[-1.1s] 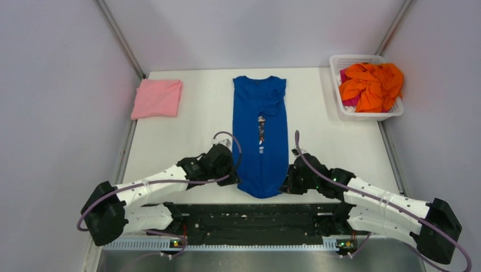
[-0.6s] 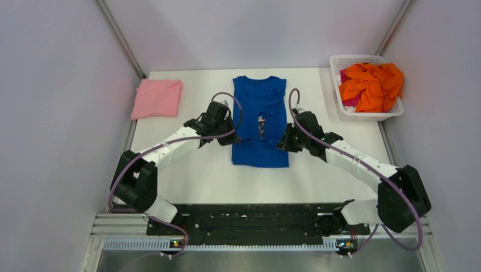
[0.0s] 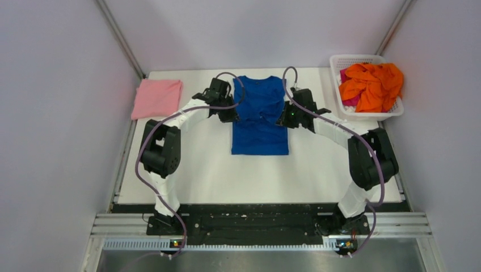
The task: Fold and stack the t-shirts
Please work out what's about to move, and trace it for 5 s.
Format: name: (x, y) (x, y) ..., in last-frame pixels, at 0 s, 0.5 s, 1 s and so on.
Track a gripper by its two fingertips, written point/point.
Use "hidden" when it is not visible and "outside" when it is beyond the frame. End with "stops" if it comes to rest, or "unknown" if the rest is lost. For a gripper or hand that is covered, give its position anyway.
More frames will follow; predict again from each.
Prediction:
blue t-shirt: (260, 116) (260, 116) (260, 116) (260, 116) (260, 116) (261, 116) (258, 129) (257, 135) (258, 132) stops
robot's left gripper: (239, 120)/(239, 120) (235, 119)/(238, 117) (224, 120)/(240, 112) (225, 155)/(241, 147) (234, 153)/(241, 150) (238, 153)/(238, 153) (228, 160)/(228, 160) (225, 139)/(225, 139) (230, 113)/(230, 113) (234, 110)/(234, 110) (227, 112)/(241, 106)
robot's right gripper: (277, 123)/(277, 123) (276, 120)/(276, 120) (273, 111)/(290, 116) (282, 146)/(298, 152) (282, 149)/(289, 152) (282, 154)/(282, 154) (277, 168)/(278, 168) (282, 146)/(282, 146) (285, 120)/(285, 121) (283, 119)/(284, 119) (276, 113)/(293, 119)

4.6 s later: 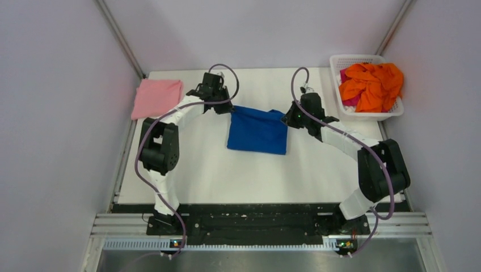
blue t-shirt: (258, 131) (258, 131) (258, 131) (260, 131) (236, 114) (200, 95) (180, 85) (171, 81) (166, 84) (162, 91) (160, 93)
robot's left gripper: (234, 110)/(234, 110) (226, 112)/(242, 105) (230, 125)/(243, 121) (244, 127)/(245, 127) (217, 108)/(217, 108) (183, 84)/(183, 84) (172, 74)/(172, 74) (168, 69)/(168, 69) (161, 71)/(162, 71) (150, 78)/(150, 78) (137, 80)/(153, 84)
robot's right gripper: (283, 119)/(283, 119) (276, 110)/(294, 116) (287, 116)/(305, 123) (307, 120)/(326, 129) (314, 125)/(335, 134) (317, 127)/(339, 135) (317, 128)/(339, 136) (316, 129)/(338, 137) (316, 130)/(338, 138) stops

